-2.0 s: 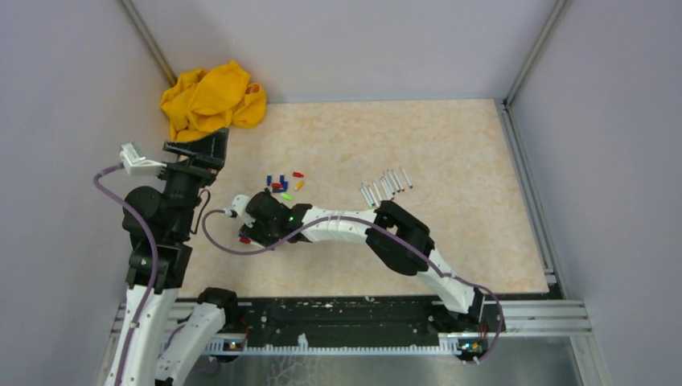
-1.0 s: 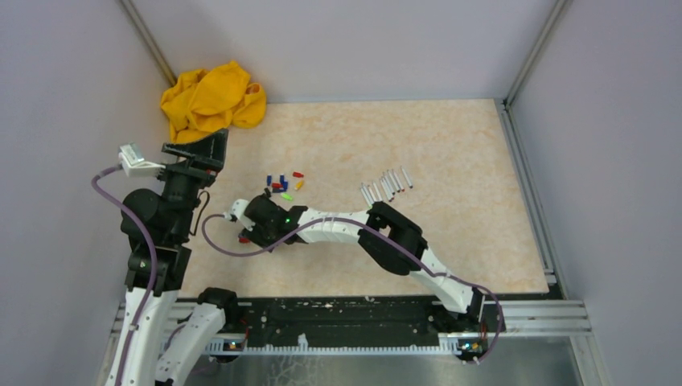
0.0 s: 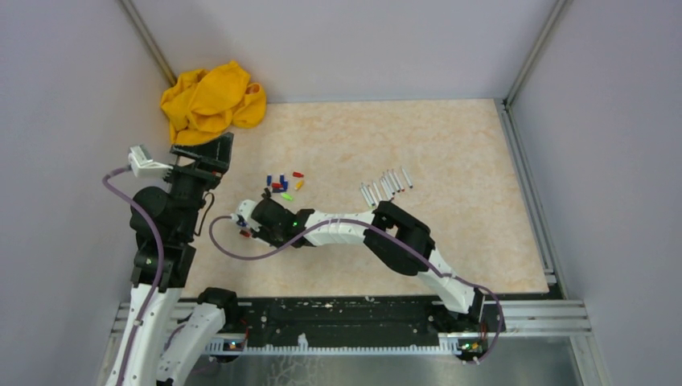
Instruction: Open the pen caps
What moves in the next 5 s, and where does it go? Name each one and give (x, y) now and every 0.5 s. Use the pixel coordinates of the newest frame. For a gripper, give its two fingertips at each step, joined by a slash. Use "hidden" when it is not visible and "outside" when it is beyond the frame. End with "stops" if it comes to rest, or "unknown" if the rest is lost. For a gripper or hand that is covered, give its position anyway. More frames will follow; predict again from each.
white pen with blue tip: (256, 232) (254, 232) (253, 231) hidden (252, 229) (260, 228) (292, 218) (310, 201) (320, 192) (324, 194) (327, 195)
blue pen cap: (242, 224) (241, 224) (240, 224) hidden (238, 223) (246, 222) (279, 211) (299, 190) (311, 181) (315, 183) (317, 184)
robot's left gripper: (219, 150)/(230, 133) (218, 150)/(230, 133) (217, 149)/(229, 132) (216, 148)/(227, 131) (215, 148)/(227, 131) (217, 151)/(229, 134) (241, 162)/(255, 143) (282, 179)/(292, 161) (304, 192)/(315, 175) (311, 186)/(319, 175) (318, 180)/(320, 178)
robot's right gripper: (270, 239)/(272, 236) (264, 235)/(267, 230) (256, 234)/(259, 228) (258, 238)/(261, 232) (258, 234)/(261, 230) (261, 231)/(261, 231) (301, 223)/(301, 222) (318, 202)/(319, 202) (322, 195)/(322, 195) (329, 198)/(330, 197) (331, 199)/(332, 198)

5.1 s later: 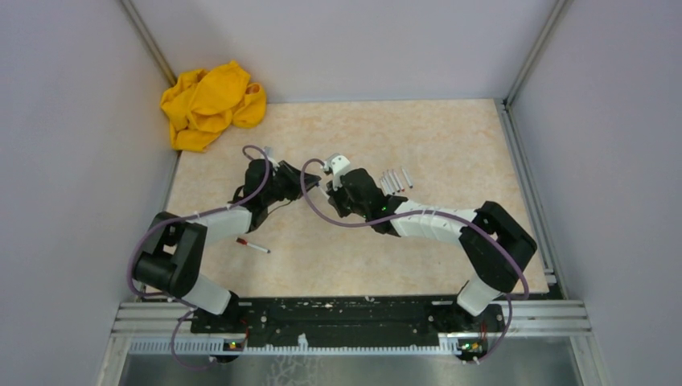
white pen with blue tip: (327, 195) (327, 195) hidden hidden hidden hidden hidden hidden hidden hidden (355, 200)
blue pen cap: (318, 184) (318, 184) hidden hidden hidden (292, 189) (292, 190) (295, 192) (295, 192) (295, 192) hidden
robot's left gripper: (318, 180)/(320, 178) (319, 181)/(321, 178) (325, 185)/(326, 183) (325, 183)/(327, 181) (312, 165)/(314, 162) (290, 176)/(293, 174) (283, 189)/(289, 184) (278, 189)/(290, 178) (263, 169)/(279, 151) (230, 151)/(243, 134) (231, 136)/(246, 127)
robot's right gripper: (331, 199)/(332, 198) (329, 200)/(333, 197) (321, 192)/(326, 189) (326, 191)/(327, 190) (334, 200)/(335, 200) (348, 197)/(348, 197) (356, 198)/(357, 198) (359, 196)/(360, 196) (355, 193)/(361, 190) (326, 203)/(332, 196) (280, 229)/(285, 220)

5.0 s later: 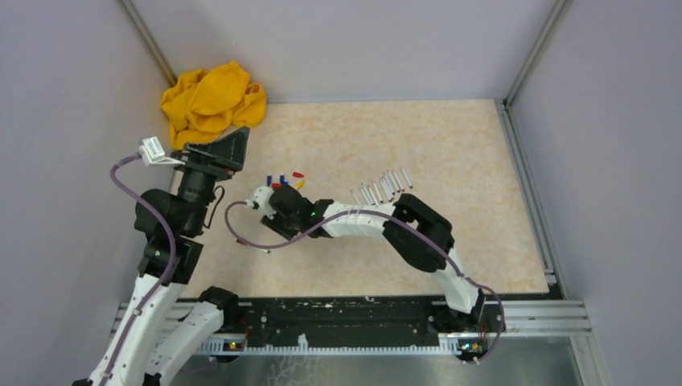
white pen with red tip: (256, 246) (256, 246) hidden hidden hidden hidden (312, 214) (322, 200) (331, 188) stops
red pen cap: (242, 241) (242, 241) hidden hidden hidden hidden (299, 205) (311, 189) (321, 175) stops
robot's left gripper: (231, 135)/(246, 127) (243, 131)/(259, 128) (250, 132)/(266, 128) (249, 132)/(266, 129) (244, 131)/(261, 121) (261, 140)/(279, 126) (282, 158)/(299, 145) (297, 169)/(313, 156) (313, 178)/(328, 166) (323, 174)/(328, 169) (326, 171)/(326, 170)
robot's right gripper: (279, 230)/(283, 221) (261, 242)/(265, 232) (258, 251)/(262, 241) (258, 248)/(259, 246) (272, 244)/(272, 244) (303, 232)/(303, 232) (312, 213)/(313, 213) (331, 193)/(332, 193) (333, 186)/(333, 186) stops

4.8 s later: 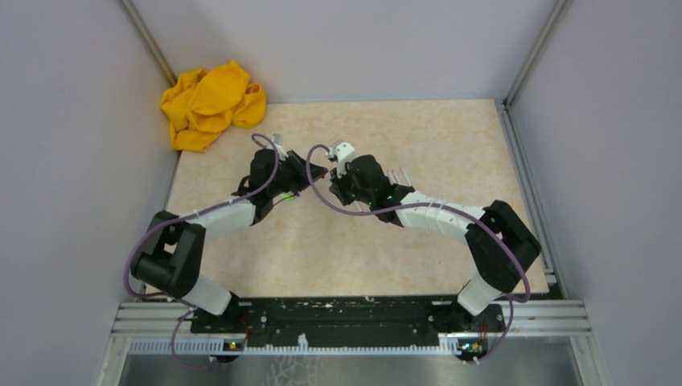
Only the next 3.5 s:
white pen with red tip: (332, 188) (332, 188) hidden hidden hidden hidden hidden (348, 205)
red pen cap: (323, 175) (323, 175) hidden (306, 165) hidden hidden hidden (289, 183)
robot's left gripper: (325, 172)/(326, 170) (328, 172)/(328, 171) (331, 173)/(332, 172) (307, 161)/(309, 160) (288, 176)/(291, 174) (282, 184)/(289, 179) (277, 181)/(290, 169) (269, 177)/(290, 160)
robot's right gripper: (332, 187)/(333, 186) (330, 187)/(334, 185) (327, 183)/(329, 182) (340, 202)/(341, 201) (340, 193)/(341, 193) (343, 199)/(344, 198) (345, 196)/(348, 194) (341, 196)/(354, 189)

